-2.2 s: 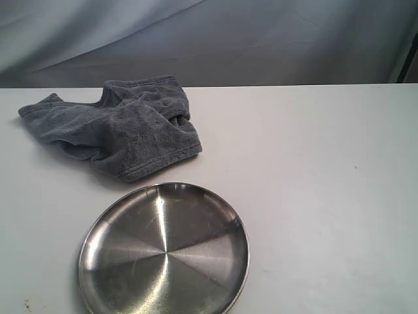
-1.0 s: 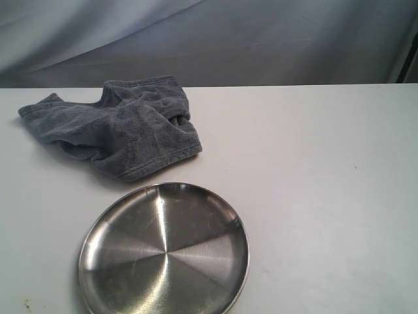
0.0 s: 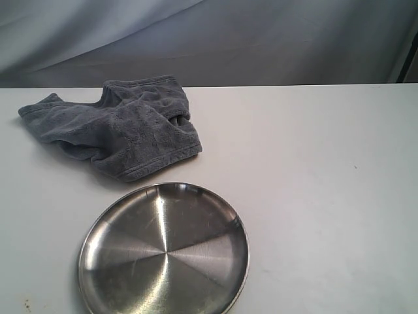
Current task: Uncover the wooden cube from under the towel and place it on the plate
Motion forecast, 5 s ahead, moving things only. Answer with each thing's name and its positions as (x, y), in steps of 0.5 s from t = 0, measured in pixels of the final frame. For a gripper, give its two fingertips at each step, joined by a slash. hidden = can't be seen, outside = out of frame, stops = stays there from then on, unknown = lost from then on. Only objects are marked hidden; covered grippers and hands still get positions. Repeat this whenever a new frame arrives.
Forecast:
robot's left gripper: outside outside outside (39, 47)/(40, 48) (53, 87)/(53, 87) (89, 72)/(89, 72) (108, 113)/(108, 113) (168, 97)/(168, 97) (81, 126)/(81, 126) (119, 113)/(119, 113) (118, 99)/(124, 104)

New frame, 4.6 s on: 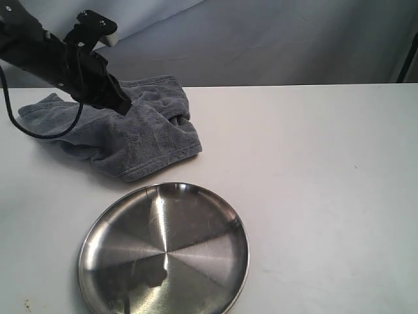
grey towel: (124, 126) (124, 126) (124, 126) (124, 126) (124, 126) (124, 126) (123, 126) (118, 127) (115, 131) stops
robot's left gripper: (127, 106)/(127, 106) (111, 95)/(127, 110) (99, 82)/(137, 110) (107, 110)/(141, 135) (104, 110)/(144, 128) (109, 124)/(143, 136) (109, 124)/(143, 136) (102, 117)/(135, 134) (100, 124)/(132, 141) (74, 112)/(106, 138) (47, 132)/(80, 157)

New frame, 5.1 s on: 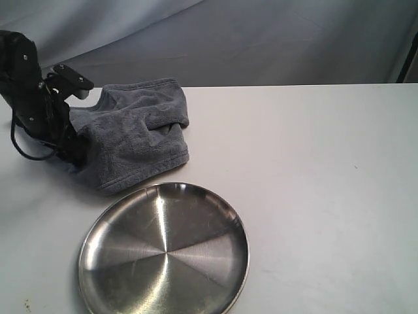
grey towel: (114, 134) (113, 134) (104, 128) (84, 108) (71, 74) (64, 53) (64, 50) (83, 50) (142, 66) (169, 69) (222, 78)
wooden cube: hidden hidden (118, 147) (117, 147) (111, 147) stops
robot's left gripper: (50, 138)/(82, 163) (70, 153)/(71, 154) (55, 109)/(56, 110) (38, 64)/(40, 65) outside outside outside outside outside outside outside

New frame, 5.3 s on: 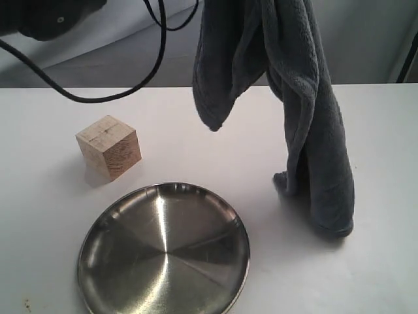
grey towel: (284, 92) (265, 118) (254, 140) (259, 154) stops
robot's left gripper: outside outside (215, 44)/(217, 45) (215, 103)/(216, 103) (197, 111)/(230, 130) (174, 70)/(220, 97) (106, 70)/(156, 104) (114, 99)/(116, 101) (85, 104)/(88, 106) (82, 126)/(117, 149) (80, 106)/(117, 132)

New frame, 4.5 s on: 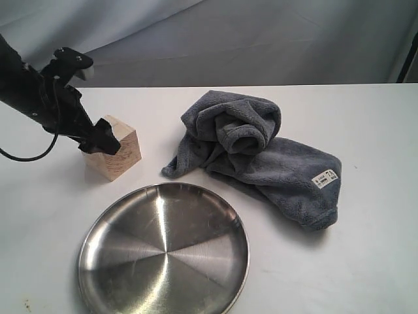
wooden cube: (109, 148) (109, 148) (109, 148) (109, 148) (109, 148) (109, 148) (112, 135) (115, 144) (133, 205) (157, 234) (165, 242)
robot's left gripper: (82, 126)/(117, 149) (80, 106)/(117, 132) (79, 105)/(116, 131) (84, 109)/(121, 133) (93, 130)/(125, 154) (94, 130)/(127, 151) (99, 132)/(126, 150) (93, 108)/(119, 130) (134, 197)/(163, 235) (144, 207)/(173, 243) (148, 200)/(183, 244)

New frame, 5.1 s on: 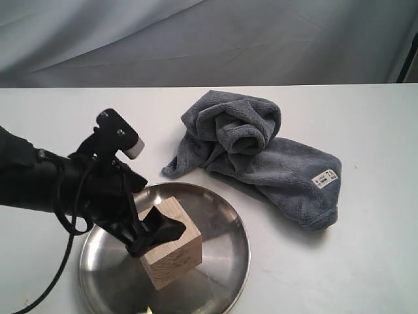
robot's left gripper: (147, 188)/(183, 234) (73, 61)/(137, 108) outside outside outside outside outside outside outside outside outside

